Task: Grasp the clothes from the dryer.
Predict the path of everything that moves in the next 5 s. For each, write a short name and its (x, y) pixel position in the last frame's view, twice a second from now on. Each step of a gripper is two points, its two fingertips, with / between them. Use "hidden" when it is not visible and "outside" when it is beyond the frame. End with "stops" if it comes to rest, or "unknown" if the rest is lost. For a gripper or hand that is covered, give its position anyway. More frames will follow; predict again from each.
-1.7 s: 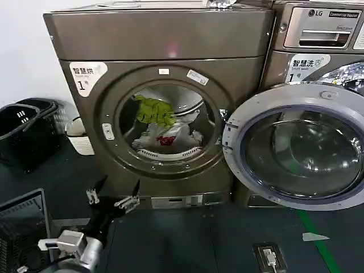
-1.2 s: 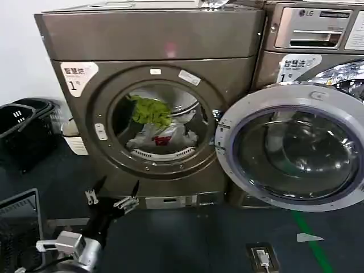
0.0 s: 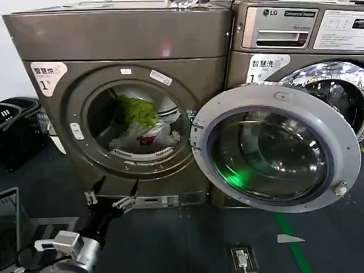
white garment with red print: (146, 135) (147, 138) (150, 144) (151, 150) (148, 156) (149, 163) (149, 172) (148, 175) stops
robot gripper: (105, 176)/(138, 180) (105, 176)/(137, 181) (105, 176)/(137, 180) (105, 176)/(138, 180) (106, 177)/(138, 181) (106, 177)/(138, 181) (106, 176)/(139, 181) (118, 167)/(147, 173) (132, 156)/(157, 163) (138, 145)/(156, 158) (141, 148)/(158, 159)

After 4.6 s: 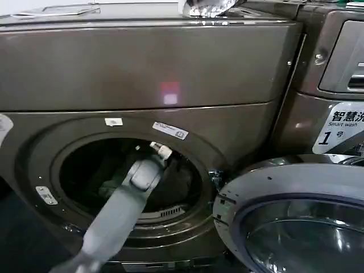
robot gripper: (138, 143)/(156, 158) (142, 150)/(159, 159) (138, 156)/(158, 163) (133, 164)/(157, 169) (128, 174)/(150, 179) (128, 180)/(149, 185) (128, 183)/(149, 188) (134, 185)/(147, 189) (140, 184)/(147, 187) (143, 182)/(147, 184) (149, 176)/(152, 178)

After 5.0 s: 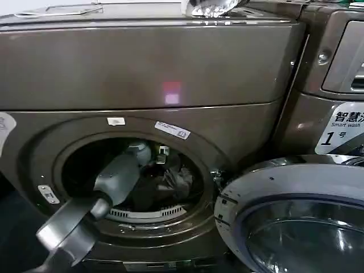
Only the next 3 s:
white garment with red print: (155, 179) (163, 173) (162, 166) (160, 160) stops
robot gripper: (149, 176)/(152, 178) (156, 164)/(159, 166) (157, 155)/(161, 157) (157, 148)/(160, 150) stops

